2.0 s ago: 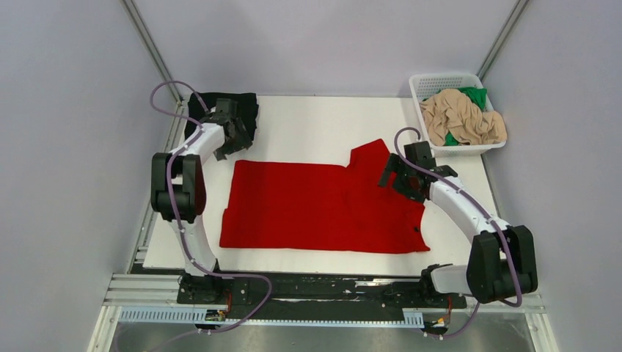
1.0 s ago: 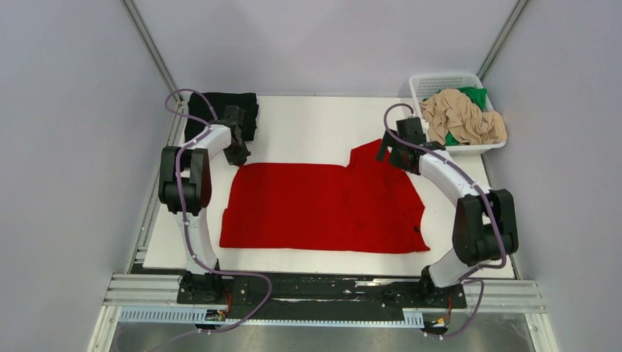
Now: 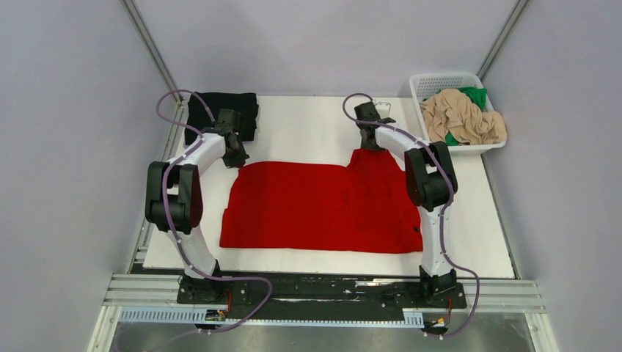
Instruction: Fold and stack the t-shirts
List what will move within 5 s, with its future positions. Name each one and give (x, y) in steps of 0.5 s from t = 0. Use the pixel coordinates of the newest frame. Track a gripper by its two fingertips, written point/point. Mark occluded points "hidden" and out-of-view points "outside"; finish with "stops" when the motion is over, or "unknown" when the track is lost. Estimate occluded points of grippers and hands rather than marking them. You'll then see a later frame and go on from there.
red t-shirt: (328, 204) (327, 207) (326, 214) (325, 220) (325, 220) (325, 221) (325, 221) (325, 221) (325, 204) (337, 186) (341, 181)
robot's left gripper: (241, 166)/(241, 166) (242, 165)/(242, 165) (238, 177)/(238, 177) (231, 200)/(231, 200) (212, 211)/(235, 197) (242, 191)/(263, 177) (248, 204)/(269, 192) (270, 196)/(291, 189) (286, 211)/(305, 209) (326, 212)/(343, 208) (309, 213)/(332, 216)
robot's right gripper: (374, 147)/(383, 148) (379, 150)/(379, 150) (383, 169)/(384, 169) (390, 209)/(391, 209) (370, 231)/(396, 237) (363, 191)/(389, 201) (342, 227)/(366, 232) (365, 223)/(387, 239) (370, 176)/(387, 196) (346, 110)/(360, 126) (345, 116)/(365, 128)

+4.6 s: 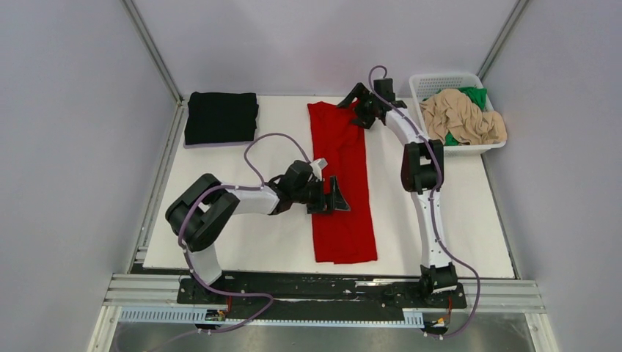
red t-shirt: (341, 182) (341, 181) (341, 181) (341, 181) (337, 184) (334, 187) (330, 191) (331, 177) (331, 164) stops
robot's left gripper: (331, 212)/(349, 210) (304, 217)/(328, 223) (309, 248)/(329, 259) (317, 252)/(321, 254) (314, 256)/(315, 256) (307, 260)/(307, 260) (301, 264)/(301, 264) (312, 221)/(312, 221) (307, 181)/(307, 181) (307, 167)/(307, 167) (292, 142)/(315, 143)
robot's right gripper: (339, 108)/(354, 123) (355, 122)/(377, 134) (364, 208)/(390, 218) (362, 241)/(379, 246) (365, 260)/(370, 261) (364, 263)/(364, 264) (355, 263)/(356, 263) (352, 222)/(352, 222) (356, 177)/(356, 178) (357, 167)/(358, 167) (348, 144)/(367, 156)

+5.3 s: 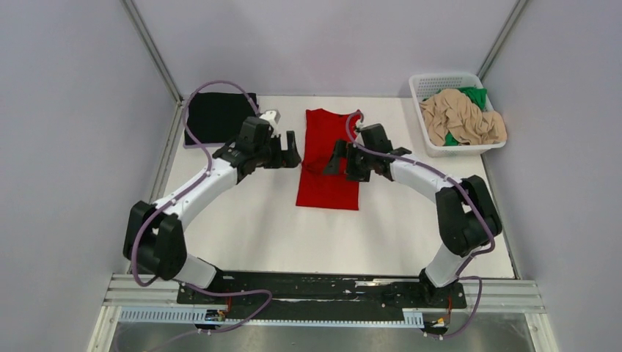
red t-shirt: (330, 160) (330, 158) (328, 155) (328, 155) (327, 159) (320, 177) (316, 189) (315, 185) stops
robot's left gripper: (276, 160)/(300, 160) (259, 200)/(283, 197) (263, 203)/(287, 199) (285, 198)/(299, 195) (297, 192)/(300, 191) (294, 211)/(294, 211) (283, 200)/(283, 200) (283, 163)/(283, 163) (288, 154)/(288, 154) (280, 141)/(302, 138) (299, 171)/(317, 170)
robot's right gripper: (324, 172)/(346, 177) (308, 166)/(330, 169) (318, 126)/(340, 132) (345, 176)/(366, 182) (346, 197)/(353, 200) (348, 216)/(348, 216) (347, 206)/(347, 206) (347, 171)/(347, 172) (347, 162)/(348, 162) (343, 147)/(361, 159) (316, 160)/(333, 169)

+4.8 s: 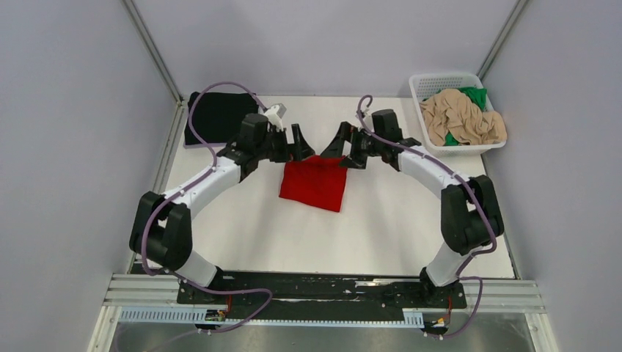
red t-shirt: (314, 182) (314, 179) (315, 177) (315, 177) (315, 177) (316, 176) (290, 147) (254, 116) (248, 108) (240, 104) (229, 109)
robot's left gripper: (294, 154)/(314, 152) (299, 191)/(316, 189) (297, 191)/(315, 190) (278, 161)/(300, 160) (285, 172)/(300, 171) (301, 170)/(301, 170) (275, 127)/(275, 127) (241, 98)/(241, 98) (240, 86)/(240, 86) (234, 81)/(234, 81) (204, 96)/(204, 96)
robot's right gripper: (323, 155)/(339, 163) (314, 149)/(331, 161) (322, 143)/(337, 159) (339, 135)/(358, 144) (368, 165)/(392, 174) (378, 169)/(404, 179) (394, 169)/(421, 180) (400, 171)/(427, 183) (401, 173)/(429, 184) (401, 174)/(429, 185) (403, 177)/(431, 188)

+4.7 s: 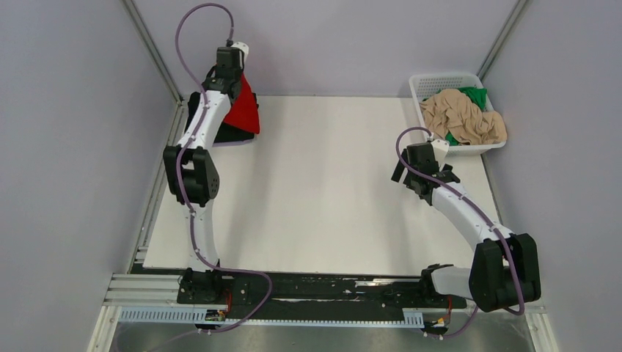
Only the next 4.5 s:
red t-shirt: (236, 105) (225, 111) (222, 113) (223, 113) (223, 111) (223, 111) (223, 112) stops
robot's left gripper: (221, 84)/(221, 84) (194, 104)/(207, 106) (183, 97)/(207, 94) (196, 87)/(218, 80) (204, 100)/(222, 91) (206, 85)/(226, 76) (240, 130)/(257, 119) (241, 125)/(258, 115) (201, 121)/(218, 108) (198, 129)/(215, 115)
robot's right gripper: (402, 176)/(429, 187) (403, 178)/(431, 189) (404, 175)/(432, 186) (404, 177)/(432, 188) (403, 180)/(431, 190) (404, 172)/(433, 182) (402, 167)/(431, 178) stops

